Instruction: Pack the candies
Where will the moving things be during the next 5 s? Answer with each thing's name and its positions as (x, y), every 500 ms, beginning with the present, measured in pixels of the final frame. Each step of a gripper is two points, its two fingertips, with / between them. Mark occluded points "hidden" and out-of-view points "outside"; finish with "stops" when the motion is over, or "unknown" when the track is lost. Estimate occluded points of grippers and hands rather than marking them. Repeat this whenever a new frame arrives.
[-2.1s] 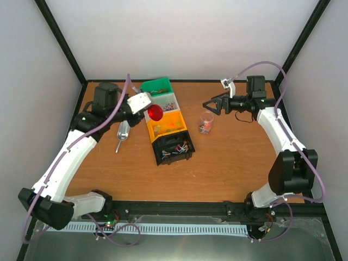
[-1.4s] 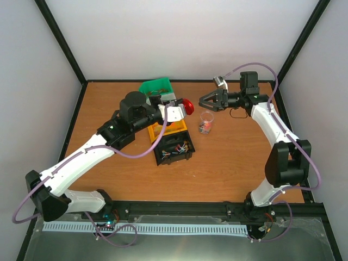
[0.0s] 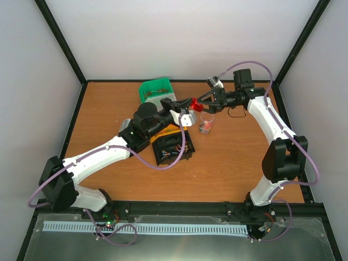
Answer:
red jar lid: (196, 105) (197, 105) (197, 104) (197, 103) (204, 102) (208, 105) (208, 111) (209, 115) (213, 112) (215, 110) (215, 110)
robot's left gripper: (192, 99)/(192, 100) (192, 100)/(192, 100) (193, 99)/(193, 99) (187, 96)/(191, 108) (160, 89)/(168, 104) (157, 94)/(167, 107) (158, 92)/(168, 106) (157, 93)/(168, 106) (160, 96)/(169, 110) (166, 104)/(174, 118) (166, 105)/(174, 118)
robot's right gripper: (197, 101)/(195, 107) (196, 100)/(193, 106) (195, 101)/(193, 106) (196, 101)/(194, 105) (200, 103)/(204, 102) (205, 113)/(213, 104) (204, 114)/(213, 105) (203, 120)/(212, 110) (211, 98)/(222, 91) (220, 104)/(228, 102) (217, 109)/(223, 106)

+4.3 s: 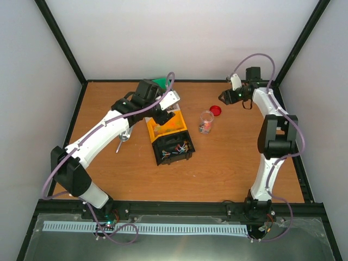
red jar lid: (215, 110) (215, 110) (215, 110) (225, 91) (221, 78) (209, 71) (201, 73) (193, 83) (191, 87) stops
robot's left gripper: (165, 101)/(174, 115) (166, 105)/(174, 118) (166, 105)/(174, 118) (159, 88)/(172, 100) (173, 75)/(182, 90) (189, 77)/(187, 80) (194, 81)/(189, 81) (199, 89)/(191, 89) (199, 93)/(192, 92) stops
robot's right gripper: (219, 99)/(228, 95) (220, 104)/(227, 102) (218, 109)/(221, 108) (228, 98)/(228, 98) (223, 69)/(224, 69) (216, 64)/(217, 64) (208, 67)/(208, 66) (197, 77)/(197, 76) (197, 81)/(198, 81) (197, 82)/(198, 81) (190, 92)/(203, 75)

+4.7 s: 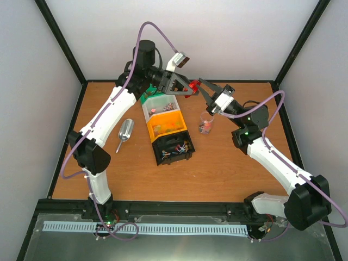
red jar lid: (192, 89) (189, 88) (185, 86) (184, 88) (183, 90) (183, 90) (182, 90) (181, 90) (179, 94) (176, 96) (171, 100)
clear candy jar: (206, 122) (206, 122) (206, 122) (206, 122) (206, 121) (206, 121) (206, 129) (208, 153) (200, 166) (198, 167) (186, 166)
robot's left gripper: (198, 94)/(192, 93) (196, 92)/(192, 91) (187, 89)/(189, 91) (184, 92)/(187, 95) (182, 92)/(186, 95) (182, 92)/(185, 95) (181, 92)/(185, 95) (180, 91)/(184, 95) (178, 96)/(183, 99) (175, 97)/(180, 102) (172, 100)/(176, 105)
robot's right gripper: (196, 83)/(199, 79) (190, 98)/(206, 75) (208, 105)/(224, 87) (209, 127)/(218, 112) (207, 123)/(212, 108) (204, 123)/(207, 111) (205, 130)/(206, 118) (209, 155)/(207, 143) (202, 169)/(198, 157) (201, 171)/(195, 158) (189, 171)/(183, 159)

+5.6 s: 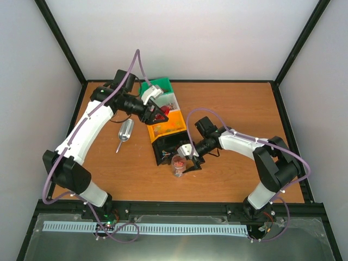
red jar lid: (163, 113) (159, 145) (171, 156) (175, 157) (177, 158) (179, 159) (180, 158) stops
robot's left gripper: (162, 112)/(167, 119) (159, 142)/(160, 156) (169, 150)/(168, 165) (175, 151)/(174, 165) (179, 153)/(178, 167) (179, 154)/(178, 169) (180, 153)/(179, 168) stops
robot's right gripper: (183, 172)/(174, 154) (188, 159)/(183, 138) (193, 149)/(196, 132) (193, 151)/(197, 136) (193, 152)/(197, 138) (192, 154)/(196, 140) (190, 155)/(195, 141) (185, 155)/(191, 144) (183, 152)/(188, 144) (182, 154)/(188, 148) (184, 155)/(189, 149)

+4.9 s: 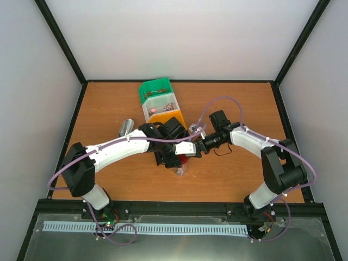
robot's left gripper: (180, 152)/(181, 167) (181, 151)/(182, 170) (178, 151)/(178, 168) (181, 156)/(181, 165) (182, 158)/(182, 165) (182, 157)/(182, 165) (179, 128)/(182, 150) (174, 126)/(181, 146) (173, 145)/(177, 164) (176, 150)/(177, 166) (176, 151)/(176, 167)
robot's right gripper: (184, 155)/(189, 149) (185, 155)/(190, 149) (186, 156)/(190, 149) (186, 157)/(190, 149) (186, 158)/(189, 150) (186, 157)/(189, 148) (191, 146)/(195, 128) (192, 154)/(199, 137) (188, 176)/(192, 156) (184, 176)/(187, 158) (181, 177)/(183, 160)

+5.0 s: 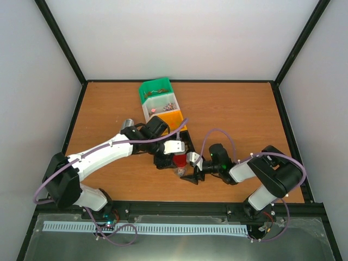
robot's left gripper: (176, 152)/(176, 168) (174, 154)/(174, 169) (173, 154)/(173, 169) (174, 155)/(174, 168) (179, 155)/(178, 165) (177, 156)/(177, 165) (177, 156)/(176, 166) (176, 156)/(176, 165) (173, 155)/(172, 162) (163, 152)/(163, 165) (174, 150)/(176, 168)
robot's right gripper: (180, 177)/(183, 160) (178, 177)/(181, 161) (177, 174)/(180, 158) (177, 172)/(179, 159) (177, 172)/(179, 159) (176, 175)/(179, 158) (172, 172)/(175, 157) stops

